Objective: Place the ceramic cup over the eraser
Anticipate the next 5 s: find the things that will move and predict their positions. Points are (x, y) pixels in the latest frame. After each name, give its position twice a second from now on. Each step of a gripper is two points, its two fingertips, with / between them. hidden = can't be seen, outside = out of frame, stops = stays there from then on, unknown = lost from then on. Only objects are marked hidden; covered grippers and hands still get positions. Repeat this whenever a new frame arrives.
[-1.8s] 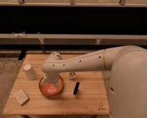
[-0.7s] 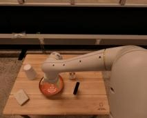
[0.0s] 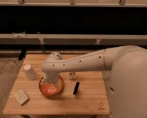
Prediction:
white ceramic cup: (30, 72) (30, 72) (30, 72) (30, 72) (30, 72) (30, 73) (30, 73) (30, 72) (31, 73) (32, 71) (37, 70)
robot's right gripper: (58, 89)/(41, 86) (58, 88)/(41, 85) (54, 79)/(37, 78) (46, 73)/(29, 74) (40, 70)/(23, 74) (35, 70)/(18, 75) (33, 70)/(17, 75) (33, 69)/(22, 73) (30, 71)/(29, 72) (30, 69)/(29, 70) (35, 69)/(34, 69)

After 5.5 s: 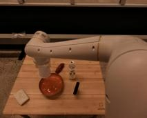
white ceramic cup: (44, 70) (53, 69) (62, 70) (71, 74) (74, 78) (76, 82) (76, 86) (76, 88) (77, 89) (78, 90) (78, 90)
robot's right gripper: (43, 68)/(42, 68) (52, 66)/(51, 66) (61, 67)/(60, 67) (70, 71)/(69, 71) (74, 74)/(73, 74) (76, 78)/(75, 78) (77, 83)/(73, 81) (82, 87)/(68, 82) (84, 88)/(68, 82) (82, 86)/(66, 80) (82, 86)/(66, 79)

